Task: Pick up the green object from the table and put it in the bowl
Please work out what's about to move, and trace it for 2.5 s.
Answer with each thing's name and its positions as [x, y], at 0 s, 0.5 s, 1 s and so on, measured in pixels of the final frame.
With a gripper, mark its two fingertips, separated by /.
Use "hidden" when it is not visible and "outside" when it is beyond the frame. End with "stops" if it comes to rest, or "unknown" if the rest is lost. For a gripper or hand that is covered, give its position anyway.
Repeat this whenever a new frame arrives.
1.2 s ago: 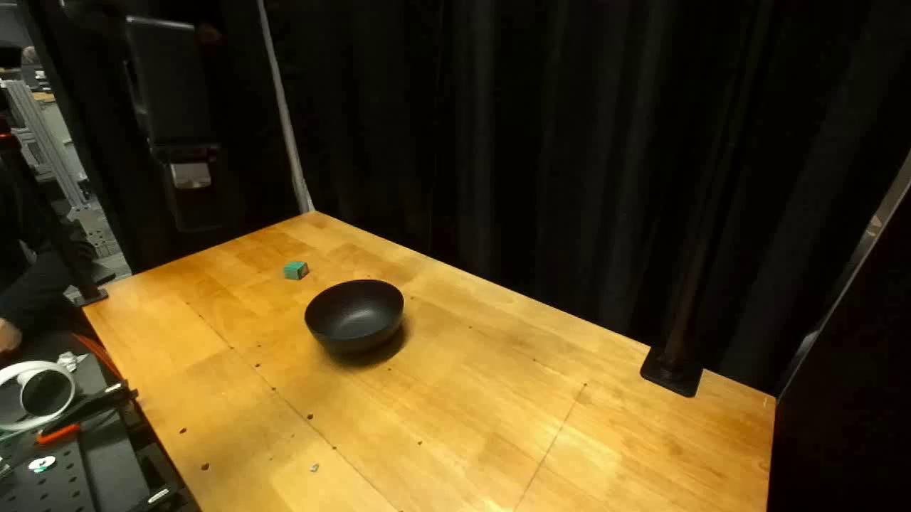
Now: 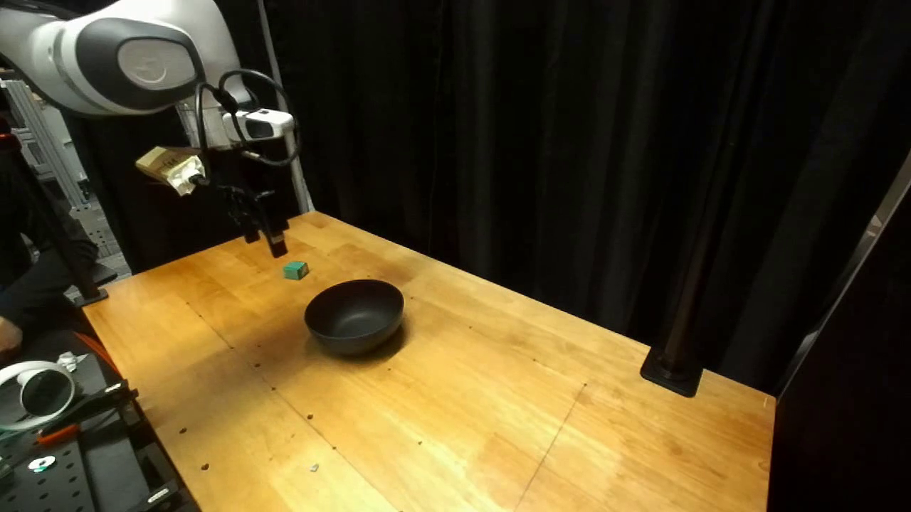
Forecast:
green cube: [295, 270] [295, 270] [295, 270] [295, 270] [298, 269] [348, 261]
gripper: [282, 255]/[256, 242] [290, 261]/[263, 251] [292, 276]/[264, 269] [303, 276]/[277, 273] [310, 271]/[298, 270] [360, 265]/[348, 267]

